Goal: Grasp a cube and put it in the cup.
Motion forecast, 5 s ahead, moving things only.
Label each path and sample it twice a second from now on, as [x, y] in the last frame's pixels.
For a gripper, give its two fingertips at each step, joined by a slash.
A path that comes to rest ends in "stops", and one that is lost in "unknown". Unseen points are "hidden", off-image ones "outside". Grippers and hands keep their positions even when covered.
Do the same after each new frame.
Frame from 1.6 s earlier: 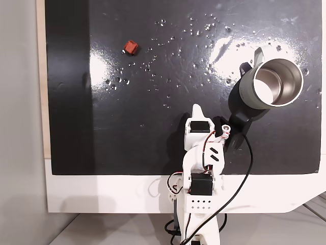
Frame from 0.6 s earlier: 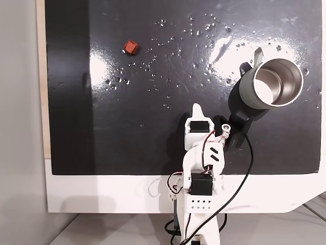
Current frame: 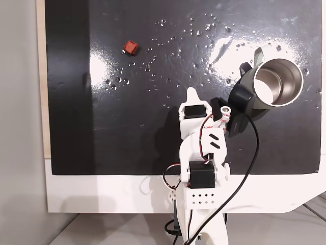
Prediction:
gripper: [192, 90]/[192, 90] [182, 67]/[182, 67] [169, 50]/[169, 50] [156, 44]/[156, 44] [145, 45]/[145, 45] [143, 37]/[143, 37] [129, 42]/[129, 42] [127, 44]/[127, 43] [132, 48]/[123, 29] [139, 57]/[129, 36] [141, 55]/[130, 35]

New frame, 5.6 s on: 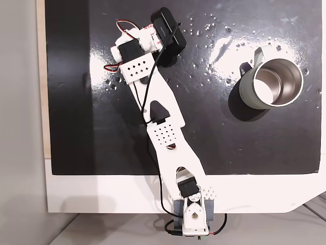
small red cube: hidden hidden hidden hidden hidden hidden hidden [242, 19] [267, 56] [287, 87] [285, 90]
gripper: [141, 54]/[130, 36] [139, 58]/[130, 43] [140, 60]/[134, 52] [138, 60]/[134, 54] [131, 56]/[126, 49] [132, 38]/[126, 29] [177, 19]/[175, 8] [252, 26]/[255, 14] [294, 71]/[300, 60] [296, 99]/[301, 89] [289, 98]/[293, 89]

